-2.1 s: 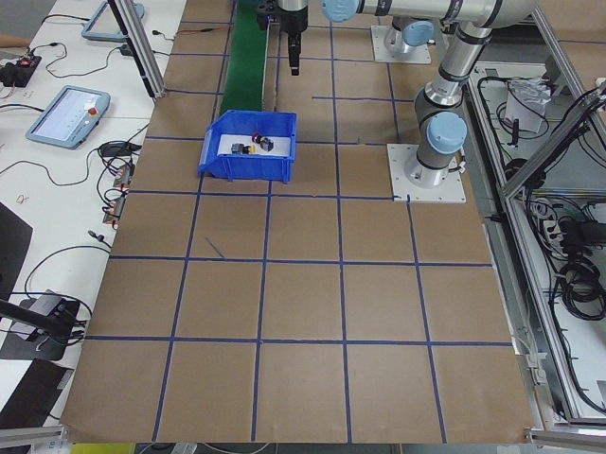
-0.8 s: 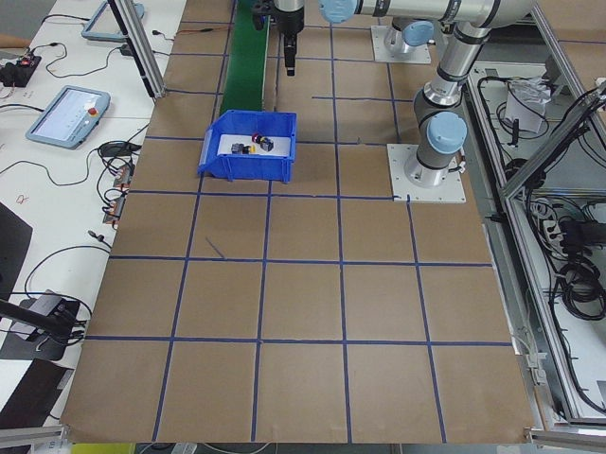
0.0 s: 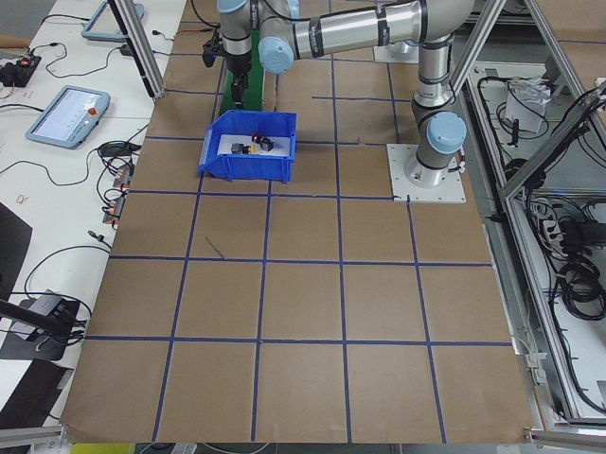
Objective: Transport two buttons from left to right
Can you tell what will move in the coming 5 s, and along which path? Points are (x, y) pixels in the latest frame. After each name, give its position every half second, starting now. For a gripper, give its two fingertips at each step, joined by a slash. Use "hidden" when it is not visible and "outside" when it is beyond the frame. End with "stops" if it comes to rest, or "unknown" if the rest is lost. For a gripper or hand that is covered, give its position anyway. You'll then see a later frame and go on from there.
yellow-capped push button: (243, 149) (243, 149) (243, 149) (243, 149) (243, 149) (243, 149) (243, 142) (243, 123) (242, 104) (241, 90) (241, 91)
robot's left gripper: (239, 110)/(244, 91) (230, 133)/(236, 114) (236, 143)/(240, 124) (244, 150)/(247, 131) (245, 155)/(247, 137) (245, 159)/(247, 141) (247, 156)/(247, 149) (243, 143)/(243, 136) (240, 115)/(241, 107) (247, 92)/(248, 85) (244, 95)/(244, 88)

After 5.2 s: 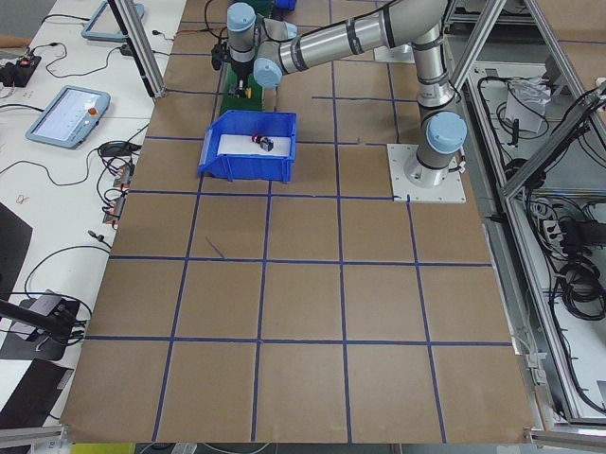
robot's left gripper: (243, 97)/(244, 90) (245, 99)/(246, 93) (246, 101)/(247, 93) (246, 98)/(247, 84) (245, 94)/(248, 77) (247, 101)/(252, 84) (249, 108)/(257, 91) (250, 122)/(260, 105) (252, 136)/(263, 119) (256, 144)/(266, 127) (261, 149)/(271, 133)

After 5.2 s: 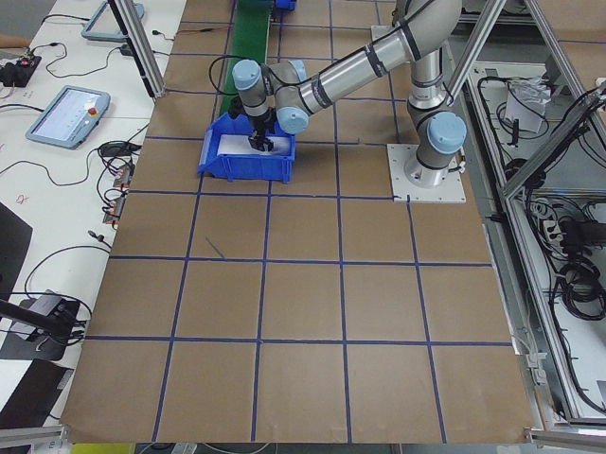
red-capped push button: (263, 142) (263, 142) (260, 140) (255, 124) (250, 105) (251, 98) (252, 92) (249, 93) (244, 97) stops
robot's left gripper: (263, 150)/(272, 134) (262, 152)/(271, 137) (262, 148)/(266, 141) (254, 135)/(257, 128) (255, 110)/(257, 103) (252, 96)/(253, 89) (256, 94)/(256, 88) (255, 99)/(255, 93) (248, 102)/(248, 96) (249, 104)/(249, 95) (249, 95)/(250, 80)
robot's right gripper: (293, 3)/outside (289, 3)/outside (263, 12)/outside (252, 31)/(250, 19) (249, 51)/(248, 38) (247, 65)/(246, 52) (245, 68)/(245, 55) (246, 71)/(246, 57) (246, 72)/(246, 62) (242, 49)/(242, 44) outside

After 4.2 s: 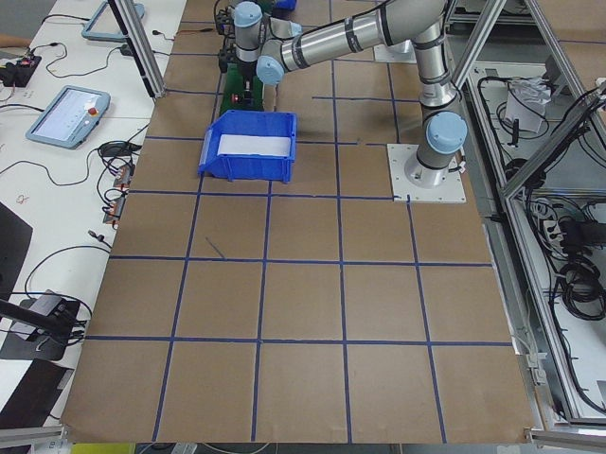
red-capped push button: (242, 98) (243, 97) (244, 97) (245, 96) (245, 93) (245, 91) (245, 88) (246, 86) (246, 84) stops
robot's left gripper: (248, 103)/(248, 97) (248, 102)/(249, 89) (255, 87)/(257, 70) (279, 79)/(280, 61) (295, 77)/(297, 58) stops
robot's right gripper: (245, 67)/(245, 60) (243, 24)/(243, 19) outside outside outside outside outside outside outside outside outside

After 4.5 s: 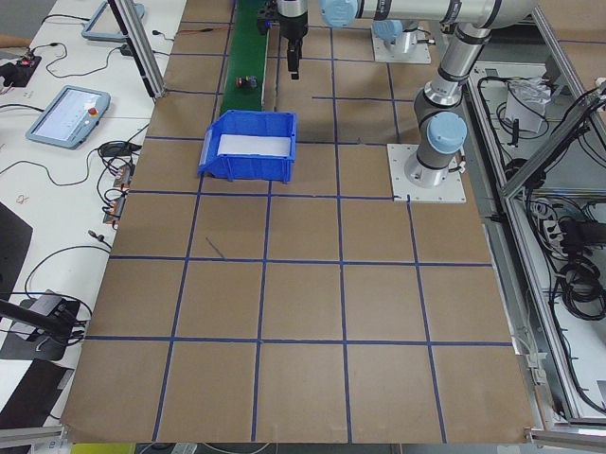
red-capped push button: (246, 81) (246, 79) (247, 77) (247, 75) (247, 73) (247, 70) (248, 68) (248, 66) (248, 63) stops
robot's left gripper: (295, 80)/(298, 61) (295, 80)/(298, 61) (295, 81)/(298, 63) (293, 80)/(295, 61) (283, 82)/(285, 63) (282, 81)/(283, 62) (281, 79)/(283, 61) (281, 78)/(284, 61) (282, 79)/(285, 61) stops
robot's right gripper: outside outside outside outside (267, 7)/outside (262, 12)/outside (254, 22)/(251, 8) (251, 38)/(248, 25) (247, 51)/(246, 39) (246, 59)/(245, 46) (249, 63)/(247, 50)

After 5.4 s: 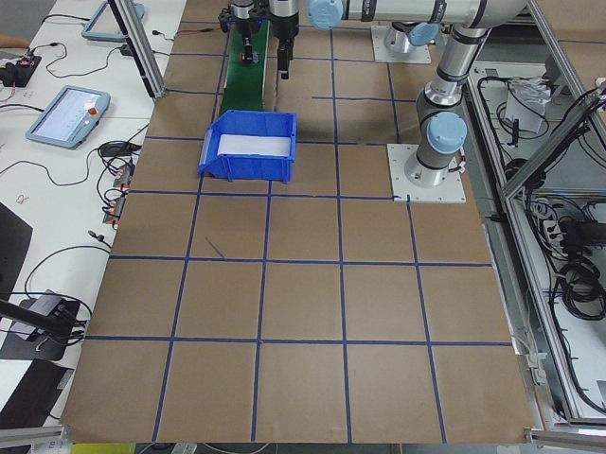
robot's right gripper: (250, 64)/(249, 53) (251, 53)/(250, 48) (257, 4)/outside outside outside outside outside outside outside outside outside

